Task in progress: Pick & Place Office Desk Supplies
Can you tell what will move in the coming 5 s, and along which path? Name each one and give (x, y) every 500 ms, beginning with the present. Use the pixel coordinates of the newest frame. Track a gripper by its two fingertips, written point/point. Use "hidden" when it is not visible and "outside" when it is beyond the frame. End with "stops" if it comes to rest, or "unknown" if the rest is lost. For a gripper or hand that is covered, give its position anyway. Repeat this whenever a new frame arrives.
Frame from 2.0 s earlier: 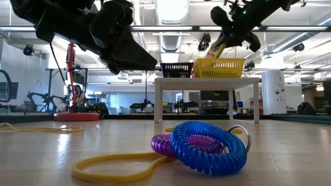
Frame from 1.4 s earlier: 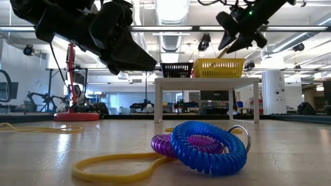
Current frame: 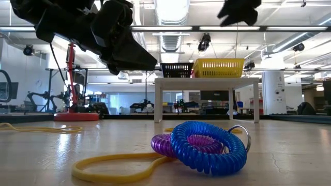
yellow rubber band: (203, 131) (203, 131) (212, 130) (230, 98) (205, 36) (185, 11) (177, 5) hidden hidden hidden hidden
robot's left gripper: (155, 68)/(156, 63) (154, 68)/(156, 63) (154, 68)/(156, 63) (155, 66)/(158, 60) (171, 27)/(173, 18) outside (181, 5)/outside outside (174, 11)/(174, 11) (167, 35)/(167, 35) (175, 63)/(177, 62)
robot's right gripper: (219, 19)/(222, 27) (233, 60)/(229, 68) (208, 134)/(209, 133) (257, 115)/(257, 115) (217, 7)/(217, 7) outside outside outside outside (220, 50)/(223, 54) (209, 66)/(212, 69)

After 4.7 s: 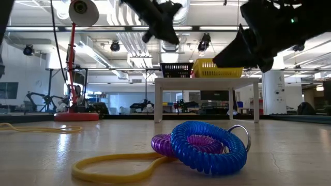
yellow rubber band: (131, 166) (131, 166) (131, 166) (131, 166) (142, 161) (177, 79) hidden hidden hidden (175, 21) (173, 26)
purple spiral coil keychain: (187, 146) (187, 146) (187, 146) (187, 146) (188, 145) (188, 130) (185, 125) (183, 129) stops
robot's left gripper: (177, 43)/(177, 43) (168, 63)/(172, 60) (168, 27)/(171, 20) (141, 52)/(143, 45) (144, 55)/(147, 48) (150, 40)/(153, 31) outside outside outside outside (177, 20)/(177, 20)
robot's right gripper: (214, 61)/(217, 65) (208, 64)/(211, 66) (206, 66)/(205, 70) (182, 104)/(167, 105) (188, 147)/(182, 146) (190, 74)/(190, 74) outside outside outside outside (229, 53)/(230, 54)

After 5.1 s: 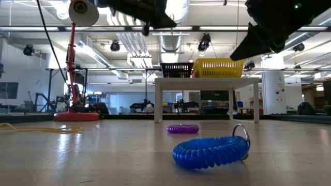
purple spiral coil keychain: (183, 129) (183, 129) (183, 129) (183, 129) (194, 127) (212, 126) hidden hidden hidden hidden hidden
robot's left gripper: (177, 25)/(177, 24) (168, 56)/(172, 54) (168, 25)/(172, 17) (169, 50)/(173, 40) (155, 67)/(161, 60) (156, 68)/(163, 61) (165, 59)/(172, 51) (165, 59)/(172, 51) (164, 62)/(170, 54) (165, 59)/(170, 51) (166, 53)/(170, 44)
robot's right gripper: (231, 58)/(233, 59) (230, 55)/(231, 56) (220, 58)/(222, 58) (178, 98)/(180, 99) (190, 132)/(188, 131) (218, 74)/(217, 74) outside (215, 58)/(215, 58) (216, 60)/(219, 62) (213, 13)/(211, 19) (242, 41)/(236, 53)

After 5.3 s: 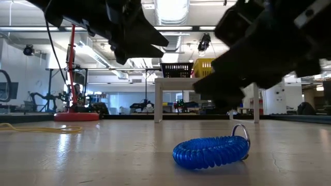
blue spiral coil keychain: (212, 151) (210, 146) (218, 139) (271, 129) (283, 130) (276, 132) (286, 132) (247, 33) hidden hidden hidden
robot's left gripper: (164, 54)/(168, 44) (140, 52)/(143, 41) (141, 54)/(146, 44) (141, 54)/(146, 43) (141, 55)/(146, 45) (142, 57)/(149, 48) (142, 58)/(149, 49) (142, 59)/(148, 51) stops
robot's right gripper: (214, 69)/(197, 89) (232, 125)/(201, 132) (247, 144)/(217, 147) (261, 152)/(259, 152) (259, 94)/(259, 94) (260, 94)/(255, 97) (266, 139)/(257, 136) (260, 35)/(258, 36) (209, 40)/(210, 40) (214, 62)/(218, 63) (228, 2)/(223, 11)

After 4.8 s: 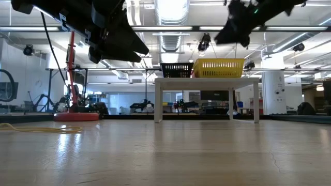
yellow rubber band: (39, 129) (39, 129) (39, 129) (39, 129) (117, 74) (194, 20) hidden hidden hidden hidden hidden
robot's left gripper: (141, 59)/(148, 51) (126, 78)/(125, 76) (81, 111)/(69, 115) (80, 131)/(79, 131) (157, 21)/(157, 21) outside (174, 55)/(174, 54) (175, 22)/(176, 17) (167, 29)/(168, 25) (163, 41)/(165, 35) (165, 35)/(168, 29)
robot's right gripper: (214, 43)/(216, 47) outside/(285, 2) (267, 31)/(259, 38) (200, 50)/(197, 56) (241, 45)/(235, 51) (244, 64)/(242, 67) (237, 76)/(236, 78) (223, 86)/(224, 86) (222, 71)/(221, 71) (262, 36)/(260, 38) (275, 36)/(273, 38)

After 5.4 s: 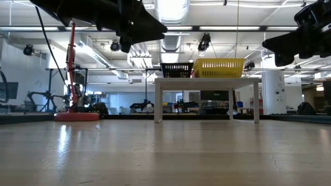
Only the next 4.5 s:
robot's left gripper: (165, 35)/(167, 29) (153, 58)/(155, 55) (98, 18)/(94, 11) (86, 52)/(82, 47) (81, 41)/(75, 37) (81, 44)/(76, 41) (78, 42)/(78, 42) stops

